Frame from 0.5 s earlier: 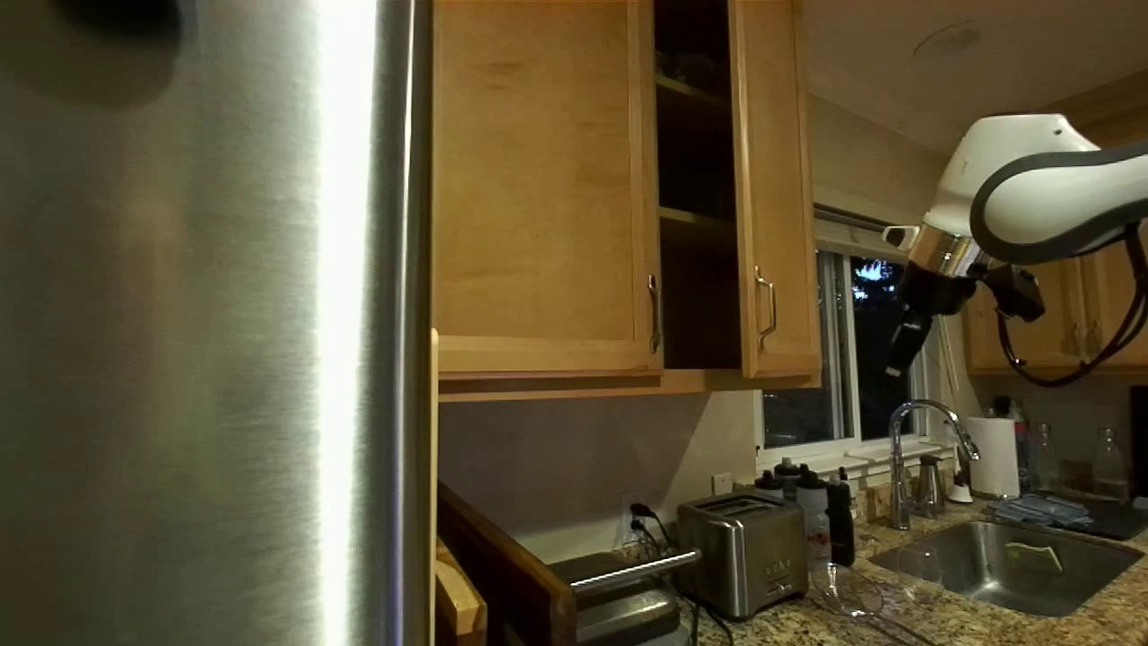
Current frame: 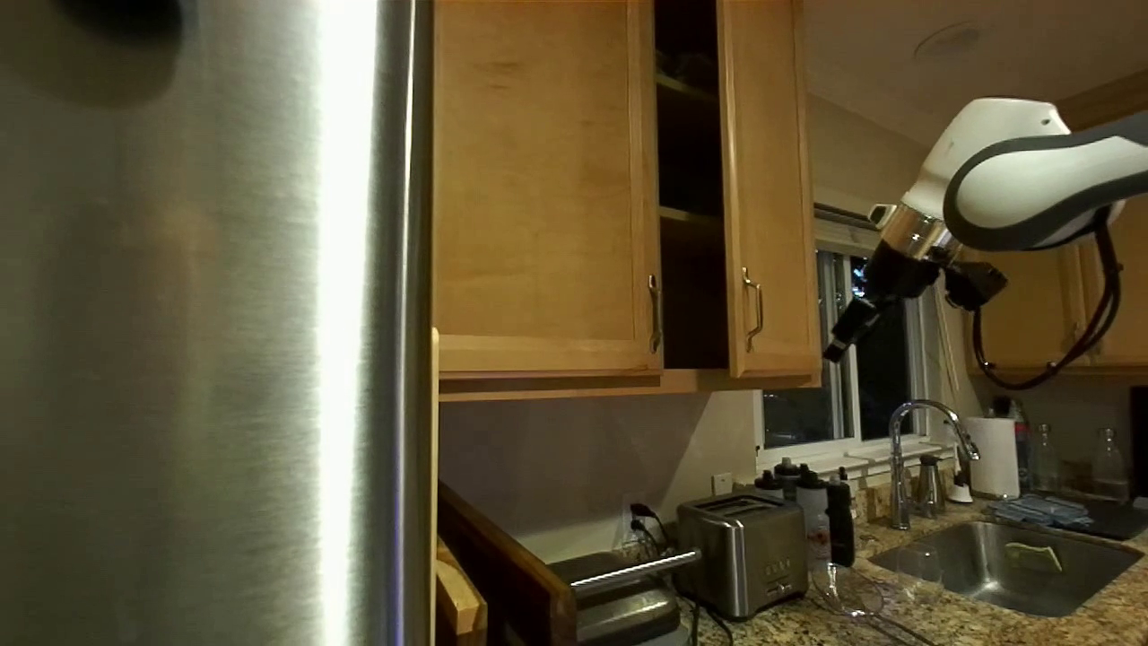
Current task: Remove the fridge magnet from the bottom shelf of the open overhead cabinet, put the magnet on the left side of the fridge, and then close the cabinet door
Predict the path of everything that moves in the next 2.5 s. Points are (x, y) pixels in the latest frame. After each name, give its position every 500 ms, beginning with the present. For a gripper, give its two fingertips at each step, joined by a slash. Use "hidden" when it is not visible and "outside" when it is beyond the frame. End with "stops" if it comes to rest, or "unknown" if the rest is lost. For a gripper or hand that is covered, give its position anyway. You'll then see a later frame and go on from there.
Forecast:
wooden cabinet door: (768, 187) (763, 187) (747, 187) (742, 187) stops
gripper: (855, 343)/(832, 358) (803, 327)/(782, 330) (745, 325)/(743, 325) (718, 311)/(715, 312) (724, 351)/(708, 354) (812, 418)/(794, 429)

